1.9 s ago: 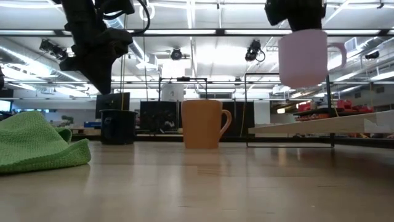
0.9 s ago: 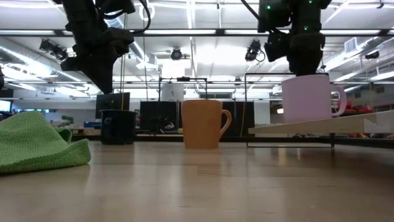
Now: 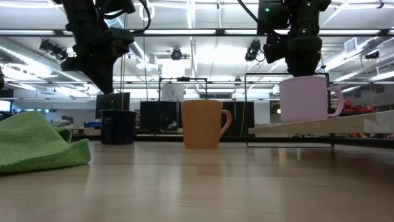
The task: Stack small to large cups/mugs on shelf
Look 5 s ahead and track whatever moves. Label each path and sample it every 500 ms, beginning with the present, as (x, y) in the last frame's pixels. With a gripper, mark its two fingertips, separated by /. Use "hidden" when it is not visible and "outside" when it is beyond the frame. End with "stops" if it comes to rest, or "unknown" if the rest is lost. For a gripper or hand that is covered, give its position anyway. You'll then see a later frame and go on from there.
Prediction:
robot's left gripper: (108, 94)/(111, 93) (109, 94)/(111, 93) (109, 94)/(111, 93) (110, 93)/(112, 93) (119, 90)/(121, 89) (119, 90)/(121, 89) (119, 90)/(121, 89) (119, 90)/(120, 89) (93, 95)/(94, 94) (80, 92)/(81, 92) (75, 90)/(76, 89)
robot's right gripper: (301, 93)/(301, 94) (292, 86)/(293, 87) (294, 85)/(294, 87) (296, 61)/(297, 64) outside/(271, 6) outside (204, 59)/(207, 63) (207, 91)/(210, 94) (207, 96)/(210, 98) (204, 101)/(207, 103) (203, 102)/(206, 104)

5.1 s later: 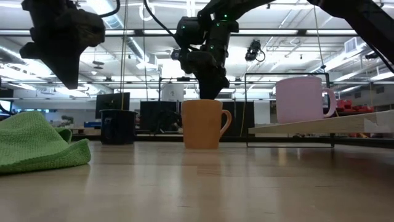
orange faceted mug: (204, 124) (204, 124) (204, 124) (204, 124) (204, 124) (206, 124) (195, 107) (208, 54) (220, 8) hidden (297, 6)
robot's left gripper: (75, 90)/(76, 89) (77, 89)/(78, 88) (77, 89)/(78, 88) (81, 88)/(82, 87) (82, 88)/(83, 87) (84, 87)/(85, 87) (85, 87)/(86, 86) (87, 86)/(88, 86) (90, 86)/(90, 85) stops
robot's right gripper: (203, 102)/(206, 104) (205, 102)/(208, 104) (210, 112)/(213, 113) (205, 111)/(208, 112) (209, 111)/(211, 112) (210, 111)/(210, 112) (200, 94)/(200, 94) (209, 52)/(209, 53) outside outside outside

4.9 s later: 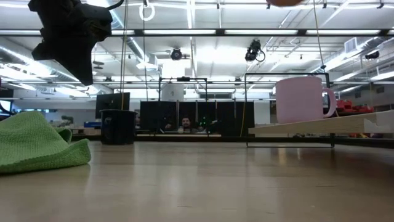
orange faceted mug: (285, 1) (347, 26) (351, 47) (353, 66) (354, 77) (355, 81) stops
robot's left gripper: (91, 85)/(91, 85) (94, 84)/(95, 83) (95, 83)/(95, 83) (95, 83)/(96, 83) (96, 83)/(97, 82) (96, 83)/(97, 82) (96, 83)/(98, 82) (97, 83)/(98, 82) (97, 83)/(98, 82) (101, 83)/(103, 82) (114, 83)/(116, 83)
robot's right gripper: outside (353, 14)/(354, 14) (356, 46)/(356, 46) (356, 58)/(356, 58) (357, 70)/(358, 70) (358, 71)/(358, 71) (357, 70)/(358, 72) (355, 69)/(358, 72) (355, 67)/(359, 71) (348, 39)/(352, 45) (347, 23)/(352, 30)

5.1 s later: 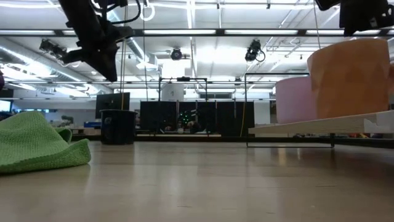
dark blue enamel mug: (118, 127) (118, 127) (118, 127) (120, 127) (124, 127) (127, 127) (139, 114) (151, 101) (165, 81) (175, 84) (182, 97)
robot's left gripper: (114, 82)/(116, 81) (105, 88)/(107, 88) (99, 107)/(104, 106) (101, 115)/(109, 114) (110, 118)/(115, 116) (115, 117)/(117, 116) (121, 113)/(123, 113) (141, 85)/(142, 85) (151, 66)/(152, 65) (157, 59)/(158, 57) (164, 75)/(165, 73)

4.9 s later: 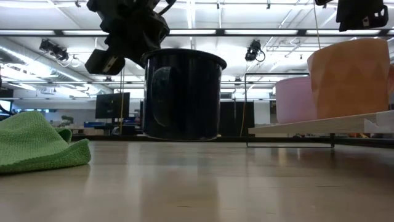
dark blue enamel mug: (183, 94) (177, 109) (174, 117) stops
robot's left gripper: (162, 75)/(164, 73) (159, 87)/(160, 85) (152, 94)/(156, 90) (151, 95)/(159, 88) (160, 90)/(167, 83) (155, 60)/(154, 52) (160, 72)/(158, 67) (178, 69)/(176, 65) (178, 92)/(177, 88) (182, 94)/(181, 90) (182, 105)/(181, 102)
robot's right gripper: (344, 16)/(347, 24) (342, 14)/(345, 23) (342, 14)/(345, 23) (338, 10)/(341, 20) outside/(324, 2) outside/(323, 1) outside/(321, 8) stops

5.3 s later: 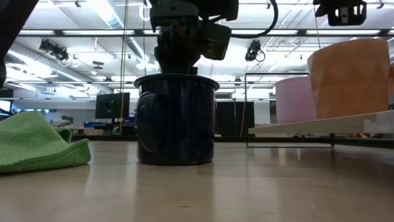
dark blue enamel mug: (176, 119) (182, 113) (199, 92) (209, 93) (219, 94) (225, 87) (213, 80) (209, 65) (221, 90) (231, 107) (236, 108)
robot's left gripper: (180, 109)/(180, 107) (179, 107)/(179, 106) (188, 77)/(189, 76) (177, 82)/(179, 81) (196, 79)/(199, 78) (190, 69)/(193, 68) (170, 65)/(174, 64) (141, 57)/(147, 55) (158, 80)/(164, 78) (155, 81)/(169, 75) (158, 78)/(174, 72)
robot's right gripper: outside/(321, 9) outside/(321, 9) outside/(323, 7) outside outside outside outside outside stops

